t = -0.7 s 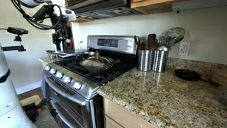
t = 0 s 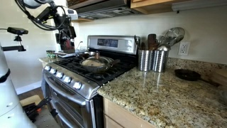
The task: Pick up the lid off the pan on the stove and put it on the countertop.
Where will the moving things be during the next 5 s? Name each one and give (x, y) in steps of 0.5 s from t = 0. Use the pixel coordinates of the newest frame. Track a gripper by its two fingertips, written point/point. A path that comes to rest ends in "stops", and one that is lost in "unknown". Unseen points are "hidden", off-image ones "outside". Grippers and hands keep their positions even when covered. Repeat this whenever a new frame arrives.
metal pan lid with wooden knob: (96, 61) (96, 61) (96, 61) (96, 61) (96, 61) (96, 61) (96, 61) (96, 61) (97, 56) (103, 51) (118, 50)
gripper: (73, 47)/(64, 50) (90, 48)/(80, 50) (94, 50)/(84, 52) (97, 50)/(88, 51) (101, 52)/(92, 53) (103, 55)/(93, 55) (100, 56)/(94, 56) (100, 56)/(95, 56) (100, 51)/(95, 51) (104, 44)/(99, 45) (119, 42)/(115, 44)

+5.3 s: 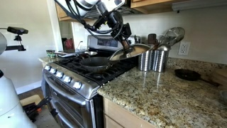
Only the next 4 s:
metal pan lid with wooden knob: (129, 52) (141, 63) (148, 72) (148, 79) (146, 83) (145, 84) (145, 86) stops
gripper: (130, 44)/(125, 46) (143, 54)/(137, 55) (151, 65)/(145, 64) (150, 72)/(145, 71) (147, 78)/(143, 76) (146, 78)/(142, 76) (146, 79)/(142, 77) (146, 80)/(142, 78) (146, 73)/(138, 70)

